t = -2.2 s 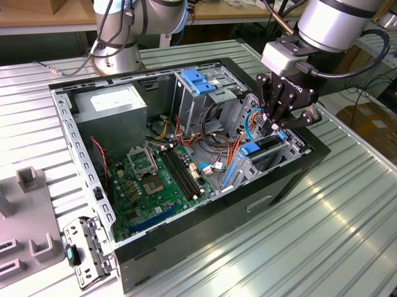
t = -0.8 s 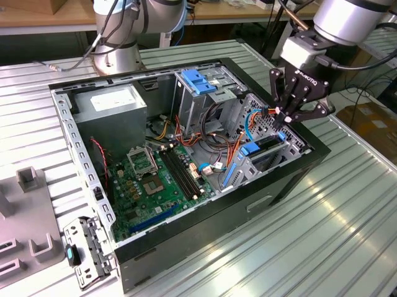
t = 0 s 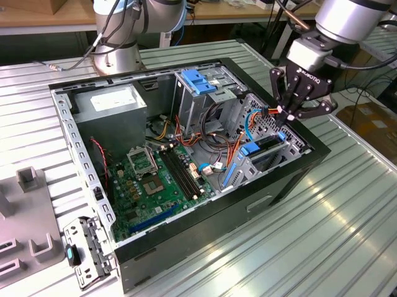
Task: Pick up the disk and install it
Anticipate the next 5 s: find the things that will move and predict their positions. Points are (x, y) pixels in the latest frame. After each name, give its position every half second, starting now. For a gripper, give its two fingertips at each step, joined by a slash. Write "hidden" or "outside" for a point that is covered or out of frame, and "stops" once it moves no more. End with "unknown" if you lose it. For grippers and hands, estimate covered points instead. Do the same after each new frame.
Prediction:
gripper: (281, 122)/(281, 122) (282, 119)/(282, 119) (281, 118)/(281, 119) (283, 117)/(284, 118) (284, 114)/(284, 114) (278, 106)/(278, 106) (277, 106)/(278, 106) (276, 105)/(279, 107) (275, 104)/(282, 107) stops

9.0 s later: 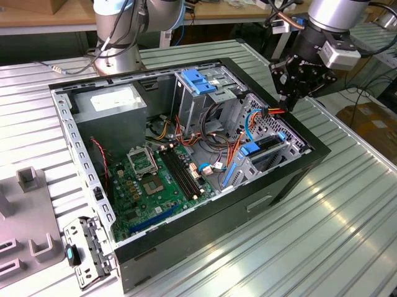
black SATA power connector: (285, 111) (285, 110) (285, 110) (285, 109) (285, 109) (285, 109) (284, 109) (281, 111) (279, 112) (279, 113) (277, 114)
gripper: (282, 105)/(289, 106) (283, 107)/(290, 108) (282, 109)/(289, 109) (284, 108)/(287, 109) (285, 106)/(289, 106) (285, 106)/(289, 106) (285, 106)/(288, 107) (281, 108)/(284, 108) (280, 109)/(284, 109) (280, 109)/(283, 110) (277, 111)/(281, 111)

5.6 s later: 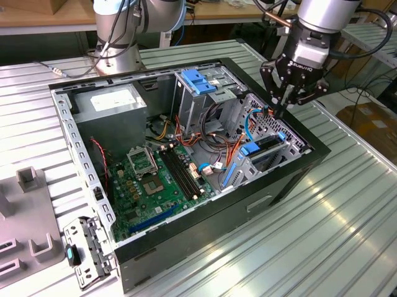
black SATA power connector: (277, 115) (276, 115) (276, 116) (275, 117) (273, 118) (271, 119) (271, 122) (272, 125) (272, 129) stops
gripper: (277, 111)/(280, 113) (277, 112)/(280, 113) (276, 113)/(279, 114) (276, 113)/(279, 115) (275, 114)/(278, 116) (273, 115)/(276, 117) (271, 116)/(273, 118) (271, 119)/(273, 121) (274, 124)/(277, 127) (274, 128)/(276, 130) (274, 128)/(276, 131)

